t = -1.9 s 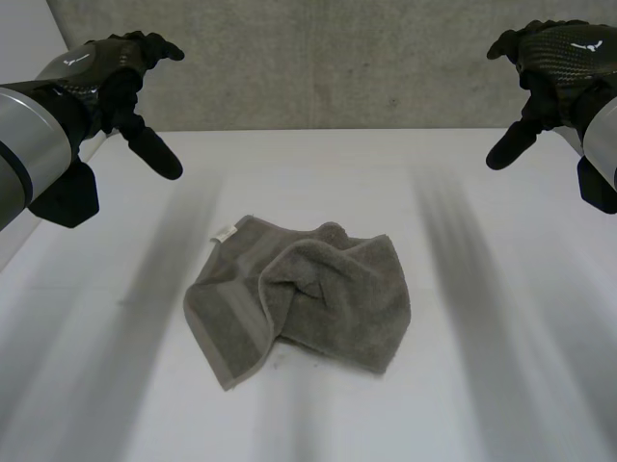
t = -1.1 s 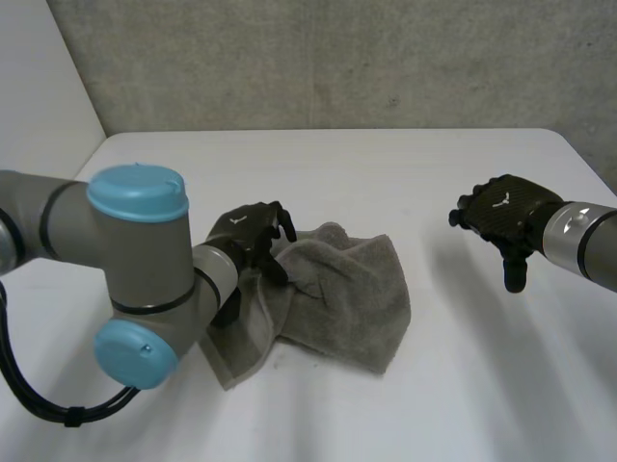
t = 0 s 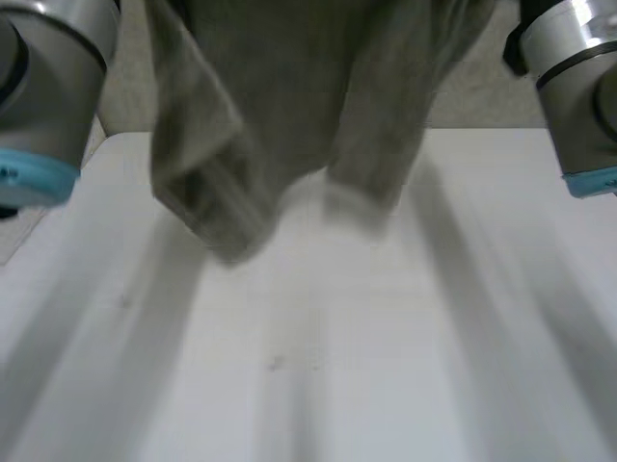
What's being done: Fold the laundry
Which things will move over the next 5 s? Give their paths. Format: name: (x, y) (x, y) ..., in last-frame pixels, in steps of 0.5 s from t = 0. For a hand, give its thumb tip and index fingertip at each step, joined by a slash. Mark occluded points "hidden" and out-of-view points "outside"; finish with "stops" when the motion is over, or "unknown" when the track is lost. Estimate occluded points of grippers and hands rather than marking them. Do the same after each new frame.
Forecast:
gray towel: (304, 91) (321, 244) (313, 257) (310, 264) (310, 268) (310, 269) (310, 269) (310, 269) (310, 269) (331, 274) (358, 280)
left robot hand: outside (221, 280)/(234, 258) (191, 315)/(216, 257) (165, 335)/(195, 265) (149, 342)/(178, 275) (160, 331)/(188, 273) (171, 321)/(199, 272) (170, 328)/(198, 274) (173, 326)/(197, 282) (174, 307)/(193, 274) (174, 285)/(189, 262)
right robot hand: outside (421, 300)/(401, 275) (432, 298)/(416, 273) (442, 298)/(427, 272) (448, 299)/(433, 273) (445, 303)/(430, 278) (443, 307)/(428, 282) (443, 310)/(427, 285) (443, 313)/(427, 288) (459, 297)/(438, 272) (479, 276)/(452, 252)

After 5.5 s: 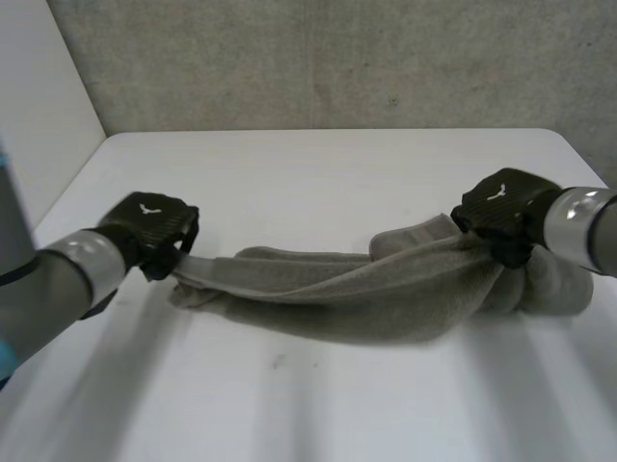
gray towel: (384, 286) (353, 229) (338, 220) (344, 257) (344, 257) (344, 259) (344, 259) (333, 217) (332, 220) (363, 234) (349, 70)
left robot hand: (174, 264)/(185, 250) (180, 231)/(189, 218) (169, 235)/(177, 221) (138, 268)/(148, 248) (142, 273)/(152, 254) (141, 274)/(150, 255) (141, 275)/(150, 256) (82, 193)/(95, 171) (65, 163)/(81, 141) (140, 178)/(153, 165) (118, 89)/(132, 76)
right robot hand: (499, 255)/(467, 231) (481, 248)/(455, 222) (480, 262)/(456, 220) (530, 278)/(499, 216) (479, 275)/(435, 227) (476, 305)/(436, 274) (484, 302)/(442, 268) (567, 213)/(549, 179) outside (566, 189)/(543, 168) (574, 94)/(558, 67)

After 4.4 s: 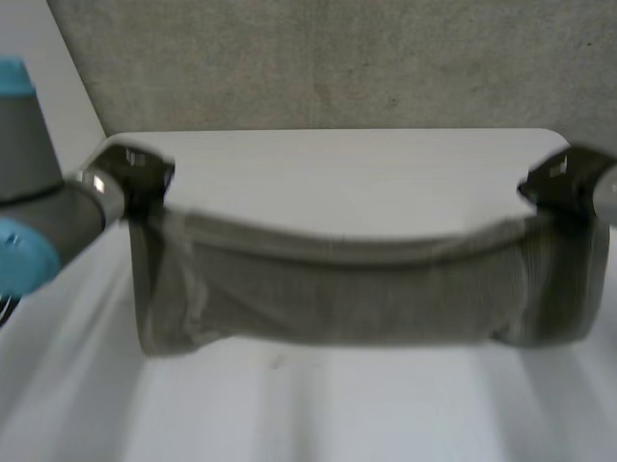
gray towel: (366, 286) (352, 24) (335, 256) (348, 304) (355, 281) (352, 281) (349, 280) (352, 280) (381, 284) (383, 292) (352, 293)
left robot hand: (147, 214)/(160, 200) (112, 35)/(125, 23) (145, 306)/(158, 287) (133, 312)/(152, 293) (167, 250)/(180, 235) (165, 258)/(183, 217) (163, 265)/(185, 199) (161, 272)/(187, 185) (162, 275)/(188, 186) (165, 277)/(191, 189) (169, 283)/(197, 194)
right robot hand: (561, 226)/(535, 207) (586, 40)/(574, 14) (527, 309)/(497, 279) (553, 316)/(520, 288) (534, 253)/(516, 233) (542, 281)/(523, 254) (550, 310)/(531, 276) (565, 328)/(545, 291) (565, 275)/(544, 244) (422, 254)/(399, 223) (262, 316)/(242, 291)

